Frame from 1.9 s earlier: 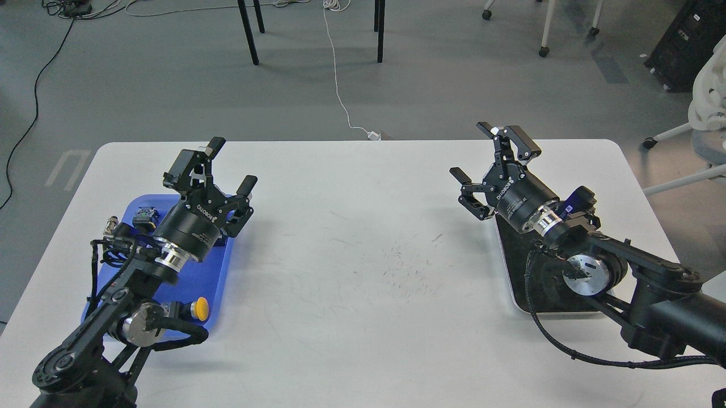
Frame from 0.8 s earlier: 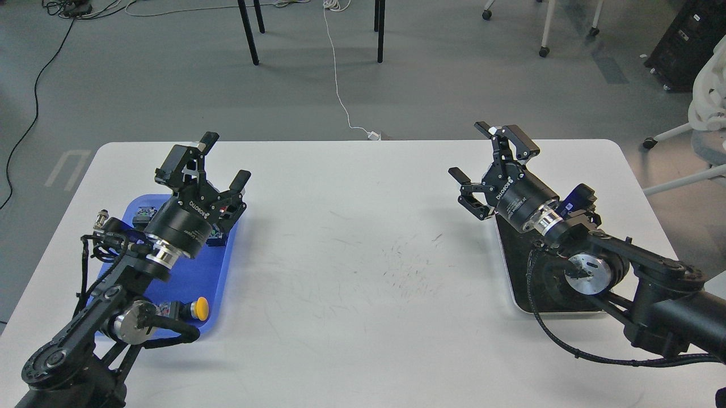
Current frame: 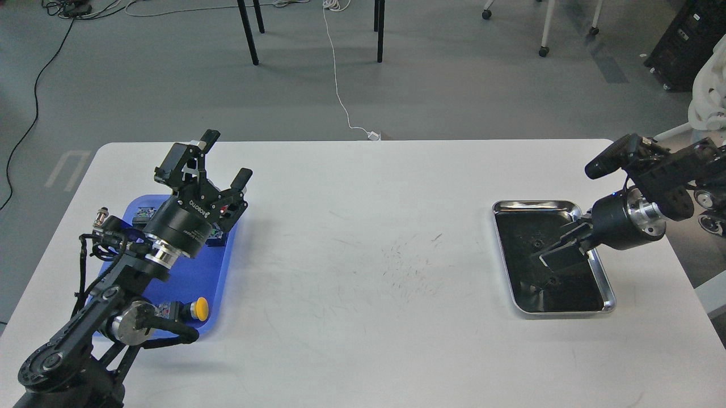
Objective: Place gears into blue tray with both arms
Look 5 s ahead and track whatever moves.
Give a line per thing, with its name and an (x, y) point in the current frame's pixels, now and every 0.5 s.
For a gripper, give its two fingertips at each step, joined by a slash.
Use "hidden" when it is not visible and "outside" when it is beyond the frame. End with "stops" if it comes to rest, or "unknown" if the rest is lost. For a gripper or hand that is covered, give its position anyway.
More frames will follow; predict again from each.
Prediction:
small black gear: (552, 282) (552, 282) (552, 282) (552, 282) (552, 282) (503, 257) (426, 262) (381, 287) (370, 295) stops
robot's left gripper: (214, 134)/(246, 169) (213, 138)/(246, 173) (213, 139)/(246, 174) (213, 140)/(245, 175) (213, 140)/(245, 175) (211, 140)/(243, 175) (200, 138)/(233, 173) (196, 142)/(229, 177) (197, 144)/(231, 179) (197, 144)/(229, 179) (264, 168)/(270, 195)
robot's right gripper: (540, 264)/(567, 237) (553, 281)/(570, 255) (551, 293)/(565, 270) (546, 291)/(556, 275) (548, 286)/(551, 281) (520, 252)/(523, 248) (412, 257)/(415, 252) (380, 293)/(382, 288) (365, 302)/(373, 284) (380, 280)/(399, 248) (410, 175)/(426, 198)

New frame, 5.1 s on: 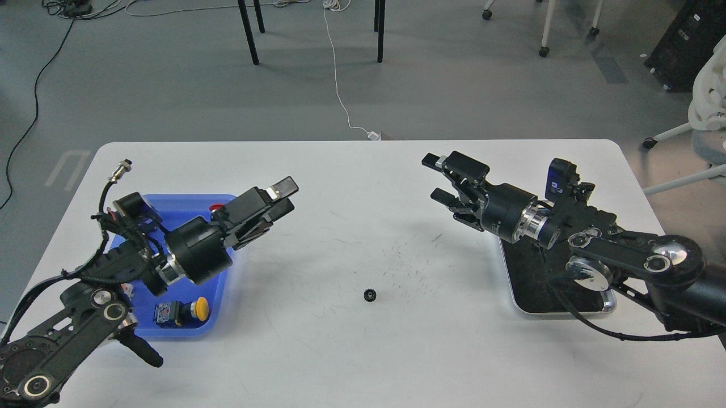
small black gear: (370, 295) (370, 295) (370, 295) (370, 295) (370, 294) (365, 275) (273, 266) (178, 276) (173, 278) (169, 282) (169, 282)
robot's left gripper: (306, 191)/(301, 207) (370, 290)/(350, 251) (359, 311)/(346, 271) (378, 309)/(371, 288) (371, 301)/(370, 296) (362, 271)/(361, 265) (207, 249)/(204, 244) (172, 280)/(168, 273) (178, 279)/(172, 270) (178, 293)/(156, 259) (250, 147)/(231, 159)
robot's right gripper: (434, 154)/(437, 189) (518, 131)/(489, 172) (545, 150)/(513, 189) (546, 150)/(514, 189) (546, 151)/(513, 190) (545, 150)/(512, 189) (539, 149)/(506, 188) (537, 149)/(505, 188) (538, 149)/(505, 189) (538, 151)/(506, 190) (529, 132)/(506, 174)

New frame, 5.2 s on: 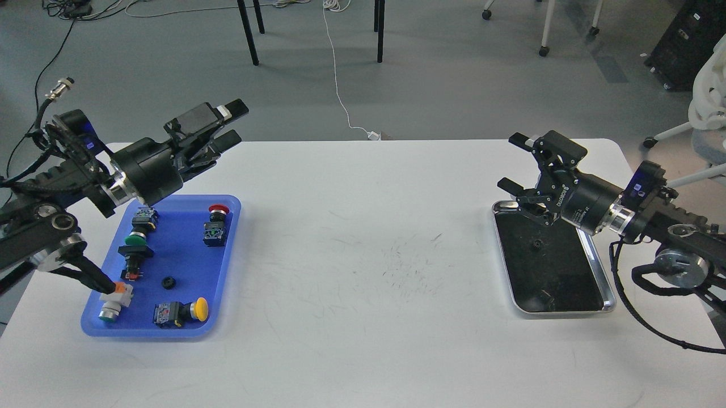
small black gear: (538, 244) (538, 244) (538, 244) (536, 244) (533, 246) (532, 248) (530, 243) (472, 231) (409, 234) (377, 262) (375, 271)
robot's left gripper: (233, 91)/(238, 126) (221, 104)/(244, 142) (220, 105)/(242, 144) (220, 106)/(243, 144) (219, 106)/(242, 144) (219, 105)/(241, 144) (219, 106)/(242, 144) (220, 106)/(242, 144) (214, 103)/(237, 142) (211, 108)/(234, 146) (212, 109)/(234, 147)
robot's right gripper: (499, 149)/(500, 186) (536, 221)/(570, 211) (535, 247)/(559, 226) (525, 254)/(545, 235) (524, 253)/(536, 241) (528, 252)/(535, 246) (530, 248)/(535, 243) (486, 210)/(492, 205) (383, 247)/(388, 241) (374, 262)/(379, 257) (375, 267)/(383, 259)

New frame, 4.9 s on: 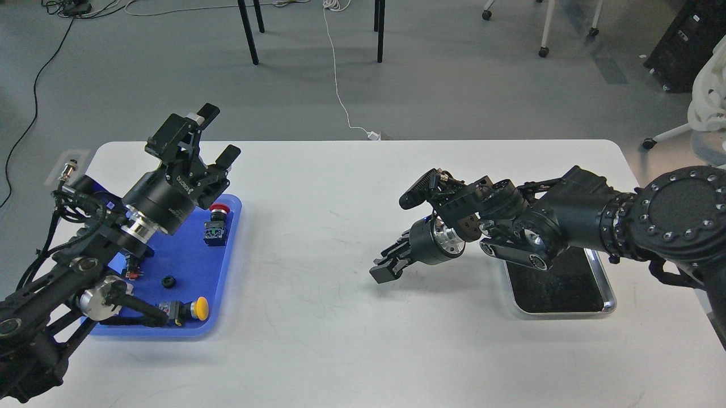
robot's left gripper: (212, 109)/(234, 147) (212, 110)/(234, 148) (216, 111)/(238, 149) (235, 115)/(257, 152) (306, 152)/(302, 174) (341, 184)/(322, 185) (362, 245)/(340, 212) (377, 275)/(363, 233) (385, 279)/(371, 238) (390, 297)/(379, 255) (386, 294)/(375, 252)
robot's right gripper: (376, 267)/(383, 260) (363, 268)/(388, 244) (384, 160)/(409, 173) (544, 76)/(516, 118) (573, 81)/(532, 120) (566, 87)/(526, 125) (564, 85)/(524, 123) (563, 84)/(523, 123) (564, 122)/(525, 158) (567, 118)/(527, 153) (577, 114)/(536, 150)

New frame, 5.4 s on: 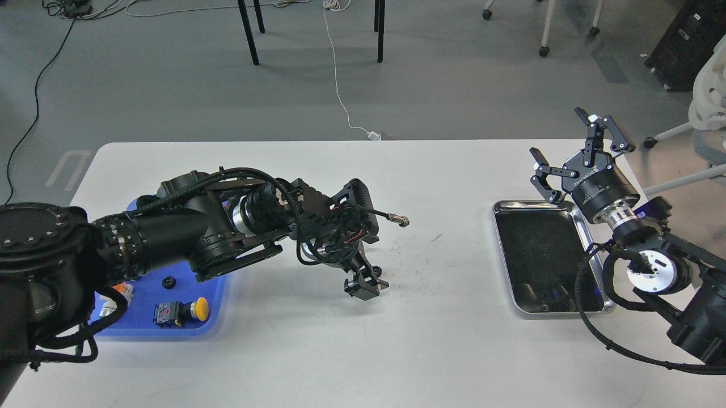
small black gear: (375, 271) (375, 271) (375, 271) (375, 271) (369, 251) (363, 229) (307, 203) (193, 240) (188, 251) stops
robot's left gripper: (385, 286)/(374, 244) (378, 286)/(369, 257) (369, 285)/(365, 269) (370, 283)/(366, 267) (368, 274)/(366, 268) (376, 261)/(375, 254) (296, 204)/(293, 197) (187, 255)/(183, 249) (190, 266)/(174, 244) (241, 212)/(211, 192) (236, 58)/(250, 97)
robot's right gripper: (577, 110)/(535, 147) (577, 111)/(536, 147) (578, 111)/(536, 147) (577, 111)/(536, 147) (577, 111)/(536, 147) (577, 110)/(536, 147) (582, 95)/(541, 133) (576, 96)/(535, 133) (581, 100)/(540, 137) (573, 103)/(533, 140) (572, 89)/(531, 127)

